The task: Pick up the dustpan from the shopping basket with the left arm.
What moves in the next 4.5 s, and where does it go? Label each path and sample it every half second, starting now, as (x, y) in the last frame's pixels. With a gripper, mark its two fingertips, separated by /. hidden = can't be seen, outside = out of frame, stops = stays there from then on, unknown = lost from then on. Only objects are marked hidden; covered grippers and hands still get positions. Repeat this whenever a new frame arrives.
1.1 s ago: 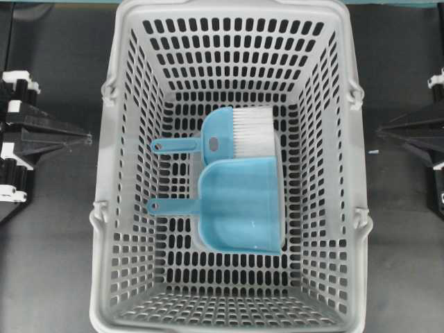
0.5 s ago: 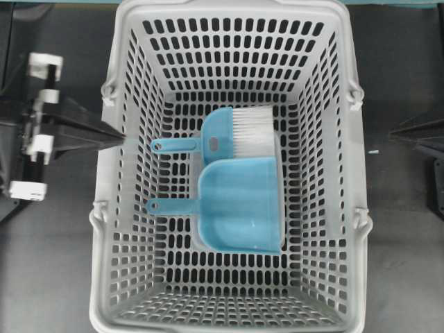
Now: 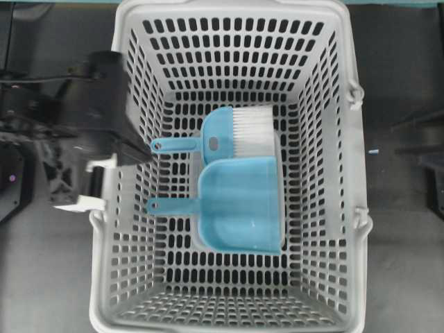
blue plastic dustpan: (230, 205) (230, 205) (230, 205) (230, 205) (228, 208) (232, 190) (236, 172) (238, 162) (235, 162) (232, 162)
robot's left gripper: (155, 159)/(155, 164) (170, 165)/(168, 178) (192, 177)/(188, 231) (182, 187)/(179, 236) (188, 200)/(187, 219) (197, 167)/(196, 190) (189, 160)/(189, 183) (189, 160)/(189, 183) (188, 161)/(188, 184) (184, 159)/(184, 182)
robot's right gripper: (407, 165)/(403, 129) (409, 174)/(403, 117) stops

